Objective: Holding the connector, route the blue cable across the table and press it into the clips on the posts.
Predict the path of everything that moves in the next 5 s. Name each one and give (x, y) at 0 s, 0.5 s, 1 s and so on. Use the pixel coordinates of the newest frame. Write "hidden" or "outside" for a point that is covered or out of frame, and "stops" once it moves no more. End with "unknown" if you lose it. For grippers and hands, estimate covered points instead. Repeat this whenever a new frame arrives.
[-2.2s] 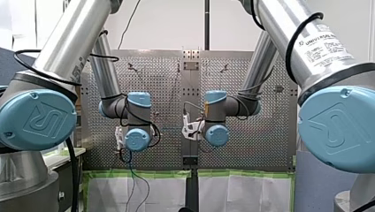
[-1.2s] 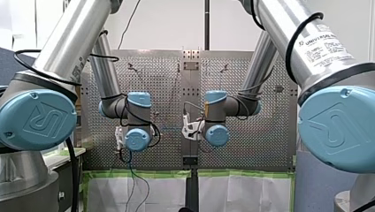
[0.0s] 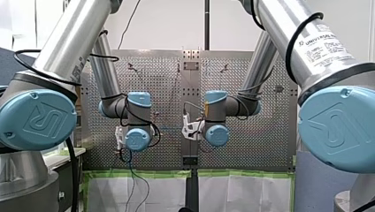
blue cable with connector: (134, 171) (134, 171) (132, 173) (130, 174) (129, 169) (128, 160) (127, 150) (126, 143) (125, 140) (125, 137) (124, 133)
robot's left gripper: (153, 128) (153, 128) (148, 133) (147, 133) (143, 126) (138, 107) (129, 93) (130, 78) (131, 84) (130, 80) (124, 68)
robot's right gripper: (200, 126) (200, 126) (196, 138) (198, 148) (188, 132) (179, 107) (172, 94) (169, 85) (166, 75) (161, 59) (159, 65)

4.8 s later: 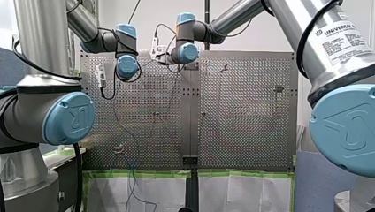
blue cable with connector: (126, 134) (121, 132) (120, 130) (121, 129) (121, 129) (119, 128) (122, 128) (124, 128) (124, 127) (125, 126) (124, 124)
robot's left gripper: (126, 73) (121, 70) (119, 66) (121, 68) (120, 65) (119, 67) (120, 66) (121, 70) (119, 75) (119, 71) (116, 70)
robot's right gripper: (161, 61) (157, 61) (156, 63) (155, 65) (154, 63) (155, 66) (157, 63) (160, 64) (160, 69) (162, 69) (164, 64)

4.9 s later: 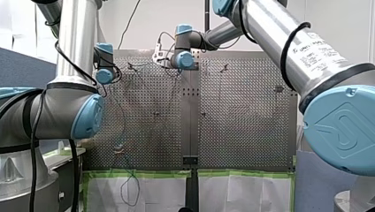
blue cable with connector: (124, 124) (121, 125) (120, 125) (119, 125) (119, 126) (127, 127) (126, 127) (126, 128) (127, 129) stops
robot's left gripper: (117, 70) (115, 76) (109, 78) (104, 72) (106, 77) (117, 63) (129, 62) (136, 59) (140, 63) (144, 65) (143, 65)

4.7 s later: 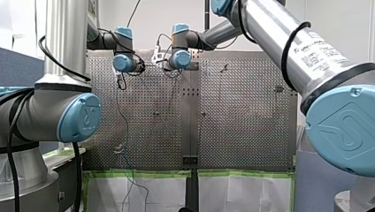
blue cable with connector: (128, 130) (129, 131) (130, 134) (130, 139) (131, 144) (133, 147) (134, 147) (135, 144) (136, 142) stops
robot's left gripper: (144, 65) (143, 68) (140, 79) (142, 90) (147, 104) (149, 112) (147, 113) (147, 115) (148, 114) (146, 109) (145, 108)
robot's right gripper: (165, 67) (165, 68) (166, 79) (170, 94) (173, 107) (173, 112) (176, 114) (178, 114) (179, 113) (183, 113) (184, 112)

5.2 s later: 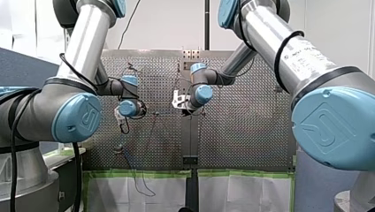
blue cable with connector: (136, 139) (134, 142) (131, 144) (130, 145) (130, 146) (130, 147) (130, 148) (129, 147) (129, 146) (130, 141) (131, 134)
robot's left gripper: (144, 109) (144, 115) (145, 112) (153, 107) (162, 111) (165, 115) (168, 116) (169, 115) (170, 115) (168, 106) (167, 97)
robot's right gripper: (184, 112) (184, 112) (184, 113) (186, 113) (186, 113) (186, 113) (186, 113) (187, 113) (188, 113) (189, 110) (191, 93)

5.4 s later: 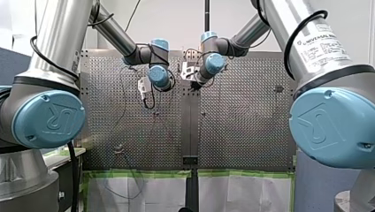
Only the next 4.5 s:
blue cable with connector: (132, 129) (133, 124) (134, 120) (134, 119) (134, 118) (135, 118) (136, 115) stops
robot's left gripper: (168, 84) (166, 67) (167, 69) (169, 66) (169, 65) (172, 70) (171, 69) (169, 71) (167, 72) (169, 70)
robot's right gripper: (192, 87) (194, 74) (195, 66) (197, 67) (197, 69) (200, 66) (205, 68) stops

